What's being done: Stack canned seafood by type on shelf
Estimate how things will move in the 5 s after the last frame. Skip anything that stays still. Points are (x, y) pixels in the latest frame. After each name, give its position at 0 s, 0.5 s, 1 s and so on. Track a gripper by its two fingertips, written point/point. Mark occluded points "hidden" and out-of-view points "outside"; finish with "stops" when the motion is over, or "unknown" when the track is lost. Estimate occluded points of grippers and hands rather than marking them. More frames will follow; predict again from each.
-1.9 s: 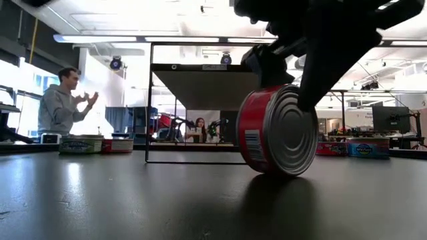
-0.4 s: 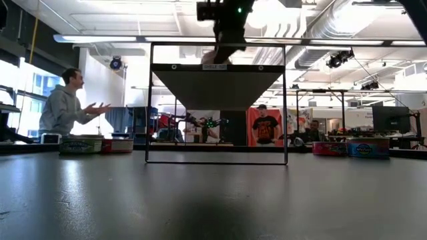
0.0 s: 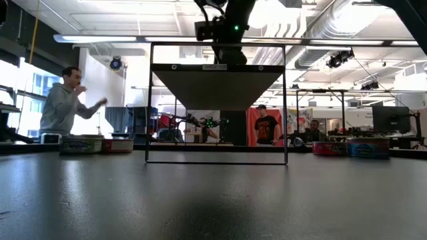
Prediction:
left gripper: outside outside outside outside outside outside outside outside (109, 45)/(112, 44) (121, 42)/(124, 41) (131, 63)/(135, 60)
right gripper: (220, 73)/(223, 75) (219, 73)/(222, 75) (218, 72)/(221, 75) (213, 66)/(216, 69) (204, 53)/(208, 57) outside outside outside outside outside outside

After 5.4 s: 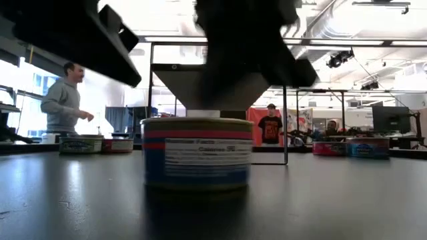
blue can with red stripe: (197, 153) (194, 153) (204, 154) (195, 137) (187, 121) (208, 125) (253, 127) (282, 127) (296, 127) (275, 117) hidden
left gripper: (134, 87)/(139, 81) (141, 145)/(146, 139) (142, 142)/(148, 136) (151, 160)/(157, 155) (160, 178)/(165, 173) (148, 177)/(155, 171) (98, 159)/(107, 153) outside outside outside outside
right gripper: (198, 104)/(206, 108) (304, 143)/(314, 146) (262, 155)/(273, 161) (238, 109)/(248, 115) (213, 63)/(223, 69) (220, 58)/(228, 64) outside outside (294, 97)/(322, 101) (272, 99)/(284, 109) outside

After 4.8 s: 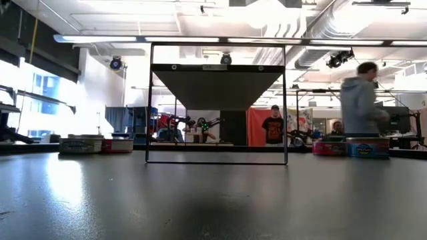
blue can with red stripe: hidden (204, 23) (210, 61) (210, 63) (213, 69) hidden hidden hidden hidden hidden hidden
right gripper: outside (206, 23)/(203, 25) (213, 64)/(213, 67) (213, 65)/(213, 69) (211, 66)/(213, 71) (202, 39)/(206, 41) (199, 11)/(202, 14) outside (379, 51)/(384, 52) (374, 95)/(378, 96) (368, 132)/(372, 133)

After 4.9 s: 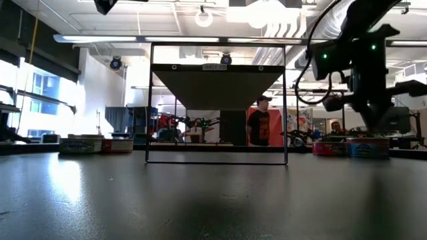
blue Wild Planet can: (368, 148) (366, 148) (367, 150) (408, 144) (329, 146) (227, 150) (227, 150) (229, 153) (231, 155) (234, 156) (234, 146)
left gripper: (103, 15)/(106, 14) (107, 15)/(110, 15) (107, 16)/(110, 15) (89, 8)/(92, 8) (78, 12)/(81, 11) (83, 29)/(87, 28) (107, 38)/(110, 37) (96, 24)/(99, 23) (119, 90)/(124, 85) (145, 147)/(153, 139) (165, 174)/(174, 165)
right gripper: (370, 131)/(373, 131) (362, 139)/(366, 139) (374, 136)/(380, 136) outside outside (310, 57)/(321, 61) (220, 99)/(226, 104) (220, 121)/(228, 125) (291, 99)/(302, 103) (321, 110)/(334, 115) (295, 133)/(307, 139)

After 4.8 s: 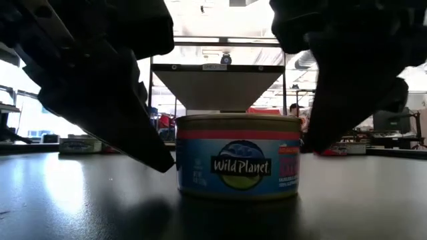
blue Wild Planet can: (238, 157) (227, 131) (216, 89) (289, 128) (292, 130) (292, 130) (291, 130) (285, 132) (291, 132) (296, 131) (294, 112)
left gripper: (164, 173)/(174, 163) (167, 175)/(175, 169) (173, 184)/(182, 176) (224, 180)/(233, 171) (159, 165)/(167, 159) (77, 147)/(86, 142) (43, 129)/(52, 124) (26, 121)/(34, 117) (14, 107)/(21, 104) (2, 93)/(7, 91) outside
right gripper: (302, 147)/(315, 153) (286, 111)/(295, 118) (223, 36)/(234, 44) (206, 47)/(215, 54) outside (251, 11)/(288, 39) (245, 55)/(308, 79) (256, 97)/(320, 107) (261, 117)/(324, 121) (265, 137)/(328, 135) (272, 131)/(319, 138)

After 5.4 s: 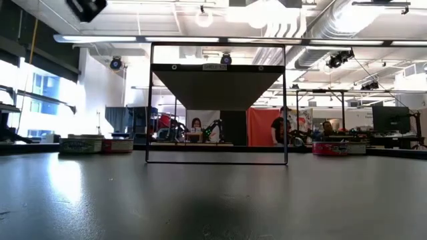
blue Wild Planet can: hidden (221, 24) (266, 18) (221, 30) (215, 47) (215, 50) (209, 53) (210, 54) (214, 55) stops
left gripper: outside outside outside (185, 1)/(188, 0) (196, 28)/(199, 24) (203, 39)/(207, 34) (199, 46)/(202, 42) (197, 47)/(201, 43) (197, 48)/(201, 44) (196, 45)/(199, 42) (194, 42)/(198, 39)
right gripper: outside (214, 22)/(232, 29) (254, 14)/(269, 30) (218, 19)/(226, 41) (211, 38)/(220, 55) (212, 39)/(219, 57) (207, 39)/(214, 62) (207, 39)/(218, 66) (212, 40)/(226, 65) (215, 39)/(230, 64) (218, 38)/(234, 64)

